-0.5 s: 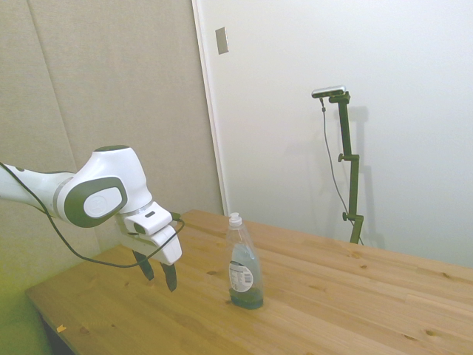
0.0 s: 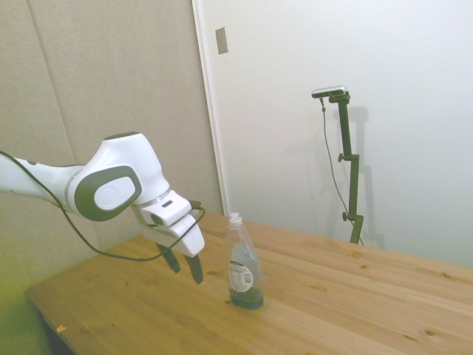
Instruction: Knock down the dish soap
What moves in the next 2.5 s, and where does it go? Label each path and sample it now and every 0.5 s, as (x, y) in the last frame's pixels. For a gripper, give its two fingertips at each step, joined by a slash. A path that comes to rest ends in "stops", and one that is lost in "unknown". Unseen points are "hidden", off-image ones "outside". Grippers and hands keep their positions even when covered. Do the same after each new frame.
dish soap bottle: (244, 268) (244, 268) (244, 267) (248, 265) (258, 260) (272, 263)
gripper: (199, 276)/(179, 266) (221, 268)/(204, 259) (230, 257)/(223, 253) (243, 244)/(243, 244) (258, 228)/(258, 228) (276, 215)/(276, 215)

